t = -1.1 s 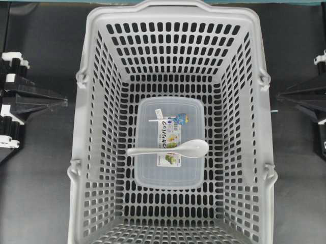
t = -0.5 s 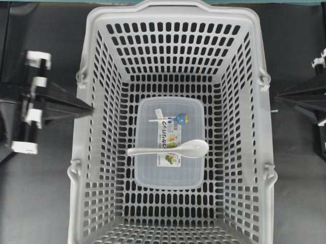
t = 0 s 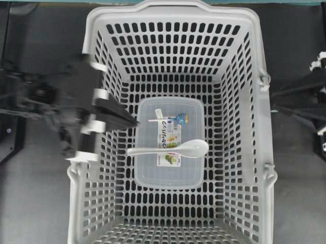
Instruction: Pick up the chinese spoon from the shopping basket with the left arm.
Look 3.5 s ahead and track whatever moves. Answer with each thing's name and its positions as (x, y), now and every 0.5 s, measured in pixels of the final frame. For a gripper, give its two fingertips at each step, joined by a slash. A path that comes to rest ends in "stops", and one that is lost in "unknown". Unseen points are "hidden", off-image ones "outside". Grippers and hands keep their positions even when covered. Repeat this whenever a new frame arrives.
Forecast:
white chinese spoon: (172, 149) (172, 149) (172, 149) (172, 149) (170, 145) (168, 136) stops
robot's left gripper: (138, 123)/(138, 127) (170, 122)/(165, 161) (173, 132)/(171, 167) (169, 142)/(167, 159) (174, 141)/(174, 151) (175, 127)/(175, 138) (177, 127)/(177, 139) (179, 127)/(178, 139)
robot's right gripper: (279, 112)/(276, 88) (281, 124)/(276, 81) (280, 124)/(276, 82) (279, 125)/(275, 84) (282, 124)/(277, 83) stops

